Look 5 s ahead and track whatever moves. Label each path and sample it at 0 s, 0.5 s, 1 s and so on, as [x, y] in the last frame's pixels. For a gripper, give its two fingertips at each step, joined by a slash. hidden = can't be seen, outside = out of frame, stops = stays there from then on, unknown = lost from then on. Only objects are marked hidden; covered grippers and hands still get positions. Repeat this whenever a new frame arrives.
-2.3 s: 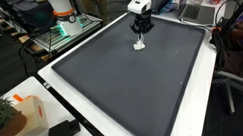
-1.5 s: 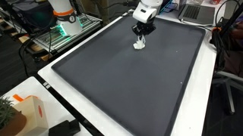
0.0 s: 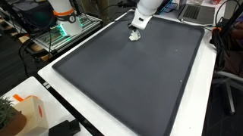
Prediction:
white crumpled lump: [134, 36] [136, 41] [137, 46] [138, 51] stops
gripper: [134, 31]/[135, 31] [138, 35]/[138, 35] [139, 43]/[140, 43] [139, 46]/[140, 47] [139, 46]/[139, 46] [135, 37]/[136, 37] [128, 19]/[129, 19] [124, 3]/[125, 3] [129, 9]/[130, 8] outside outside

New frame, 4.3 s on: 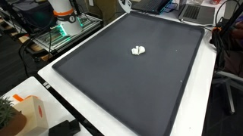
gripper: [123, 4]/[124, 4] outside outside [104, 14]/[116, 10] [110, 19]/[123, 14] [119, 17]/[132, 10] [121, 20]/[134, 13] [121, 20]/[135, 14] [125, 23]/[138, 18] [127, 34]/[140, 28] [129, 38]/[140, 31]

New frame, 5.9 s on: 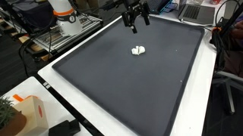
gripper: [136, 33]/[148, 25] [138, 41]/[148, 34] [139, 46]/[149, 39] [140, 45]/[149, 38] [140, 44]/[150, 37] [139, 42]/[148, 35] [138, 44]/[147, 36] [142, 40]/[151, 32] [142, 37]/[153, 30] [144, 38]/[155, 30] [144, 37]/[155, 29]

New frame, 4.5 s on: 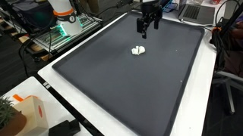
gripper: [145, 38]/[155, 30] [144, 37]/[155, 28] [145, 36]/[156, 28] [151, 38]/[162, 30] [152, 42]/[164, 35] [147, 41]/[158, 35] [145, 41]/[157, 34] [145, 46]/[156, 39] [144, 49]/[155, 42] [144, 50]/[155, 42] [138, 53]/[148, 46]

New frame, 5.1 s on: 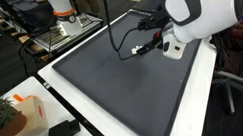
gripper: [137, 53]/[148, 46] [138, 52]/[149, 45] [140, 52]/[151, 45] [147, 49]/[158, 42] [146, 45]/[158, 38] [152, 51]/[163, 43] [154, 48]/[166, 39] [146, 40]/[157, 31] [145, 39]/[155, 30] [141, 40]/[151, 31] [133, 36]/[143, 28]

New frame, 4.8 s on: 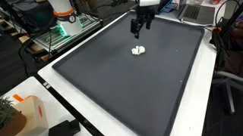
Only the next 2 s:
gripper: [137, 38]/[147, 29] [126, 33]/[136, 25] [122, 31]/[132, 23] [124, 28]/[136, 21] [125, 27]/[137, 20]

